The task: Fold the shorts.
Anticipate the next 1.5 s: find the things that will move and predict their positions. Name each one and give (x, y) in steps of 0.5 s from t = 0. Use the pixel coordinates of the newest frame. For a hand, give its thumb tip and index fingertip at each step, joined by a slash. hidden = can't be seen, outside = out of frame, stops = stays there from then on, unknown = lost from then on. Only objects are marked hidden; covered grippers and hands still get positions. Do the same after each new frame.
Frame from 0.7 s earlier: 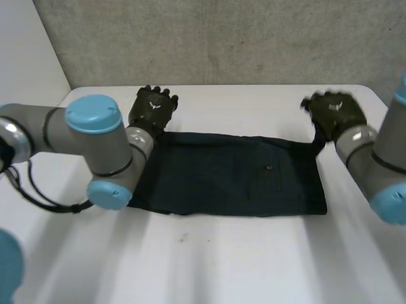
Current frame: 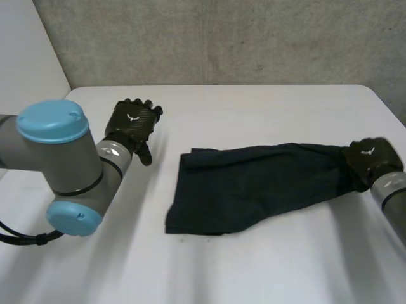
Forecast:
dark green shorts: (253, 184) (219, 183) (220, 190) (221, 197)
left robot hand: (147, 162)/(159, 113) (144, 153)/(155, 96) (166, 185)/(172, 132) (188, 217)/(190, 168)
right robot hand: (355, 186)/(345, 156) (178, 213)/(162, 199) (217, 210)/(203, 180) (256, 206)/(244, 162)

